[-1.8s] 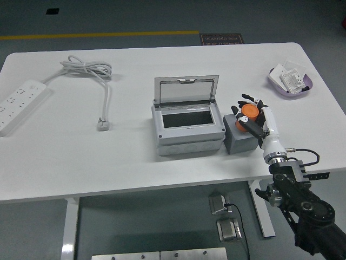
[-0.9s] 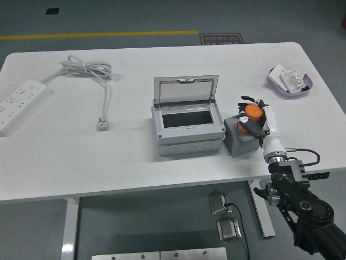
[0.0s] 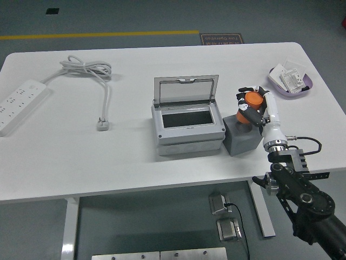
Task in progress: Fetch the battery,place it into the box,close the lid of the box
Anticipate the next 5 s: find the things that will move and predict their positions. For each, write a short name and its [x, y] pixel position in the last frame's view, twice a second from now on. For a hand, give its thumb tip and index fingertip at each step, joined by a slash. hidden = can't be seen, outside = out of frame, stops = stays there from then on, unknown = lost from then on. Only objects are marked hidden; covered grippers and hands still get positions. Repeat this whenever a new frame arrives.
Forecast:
orange cylindrical battery: [249, 108] [222, 90] [185, 97] [184, 105] [186, 111] [186, 119] [185, 121] [184, 119] [184, 124] stops
white and black robot hand: [240, 104]/[240, 90] [210, 91]/[206, 78] [171, 108]/[163, 94] [168, 114]/[161, 103] [170, 117]/[164, 109] [160, 121]/[161, 106] [153, 123]/[160, 104] [155, 118]/[163, 99] [157, 97]/[167, 76] [163, 66]/[174, 46] [175, 74]/[187, 61]
human hand on the left: outside outside outside outside outside outside outside outside [19, 48]/[12, 54] [83, 48]/[79, 54] [117, 30]/[114, 34]
human hand on the right: outside outside outside outside outside outside outside outside [84, 4]/[89, 7] [172, 49]/[182, 57] [174, 89]/[178, 99]

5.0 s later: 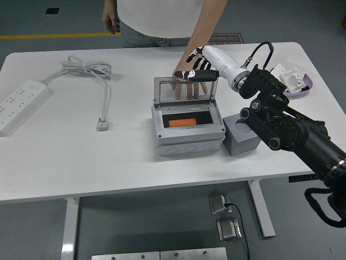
transparent hinged box lid: [186, 90] [186, 96] [185, 101] [185, 102] [187, 112] [188, 113] stops
white and black robot hand: [175, 74]/[187, 61] [166, 89]/[178, 75] [159, 101]/[170, 85] [159, 102]/[169, 85] [163, 116]/[172, 99] [176, 107]/[187, 91] [198, 92]/[210, 77] [252, 63]/[259, 52] [294, 56]/[297, 48] [306, 57]/[316, 44] [317, 54]/[311, 45]
human hand on the left: [117, 30]/[114, 34] [147, 60]/[146, 69] [171, 84]/[173, 96] [171, 83]/[173, 96] [174, 82]/[174, 98] [138, 56]/[134, 69] [99, 36]/[89, 44] [65, 42]/[53, 41] outside outside outside
human hand on the right: [174, 89]/[178, 99] [174, 82]/[178, 97] [174, 76]/[178, 95] [174, 74]/[178, 95] [178, 73]/[177, 94] [177, 76]/[177, 96] [176, 77]/[177, 97] outside outside outside outside

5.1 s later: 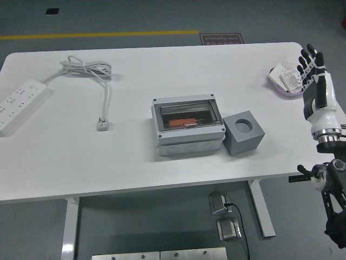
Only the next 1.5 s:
white and black robot hand: [319, 53]/[309, 45] [299, 67]/[283, 63] [299, 67]/[289, 60] [312, 65]/[305, 57]

